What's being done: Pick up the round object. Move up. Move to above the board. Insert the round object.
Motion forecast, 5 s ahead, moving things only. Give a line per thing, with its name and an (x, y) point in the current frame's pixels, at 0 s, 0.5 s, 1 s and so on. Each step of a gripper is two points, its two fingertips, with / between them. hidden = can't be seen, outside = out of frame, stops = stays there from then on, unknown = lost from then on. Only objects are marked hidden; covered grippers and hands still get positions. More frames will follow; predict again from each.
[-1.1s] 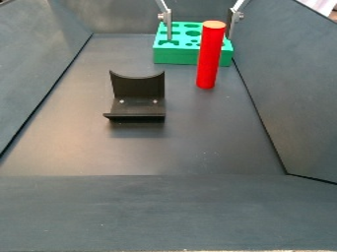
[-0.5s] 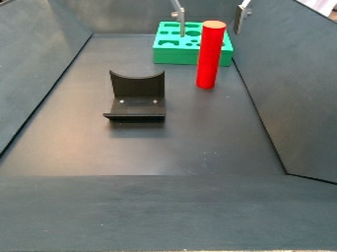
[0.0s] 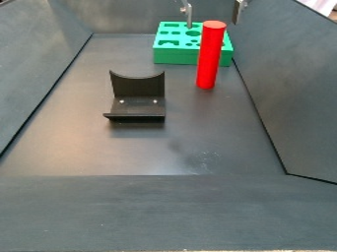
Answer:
red cylinder: (210, 54) (210, 54) (211, 54) (212, 53) (212, 50) (213, 42) (214, 34) (219, 15) (210, 4) (206, 3) (204, 4)
gripper: (191, 27)/(231, 24) (193, 25)/(229, 21) (192, 39)/(227, 36) (201, 42)/(217, 40) (204, 40)/(220, 39) (203, 40)/(219, 39) (206, 19)/(223, 18) outside outside outside outside

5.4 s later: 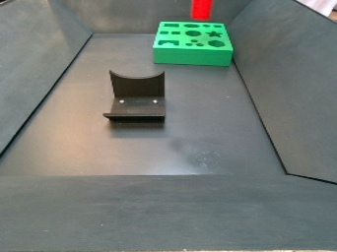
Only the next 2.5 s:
red cylinder: (202, 4) (208, 7) (200, 7) (196, 9) (195, 11) (196, 16)
gripper: outside outside outside outside outside outside/(207, 0)

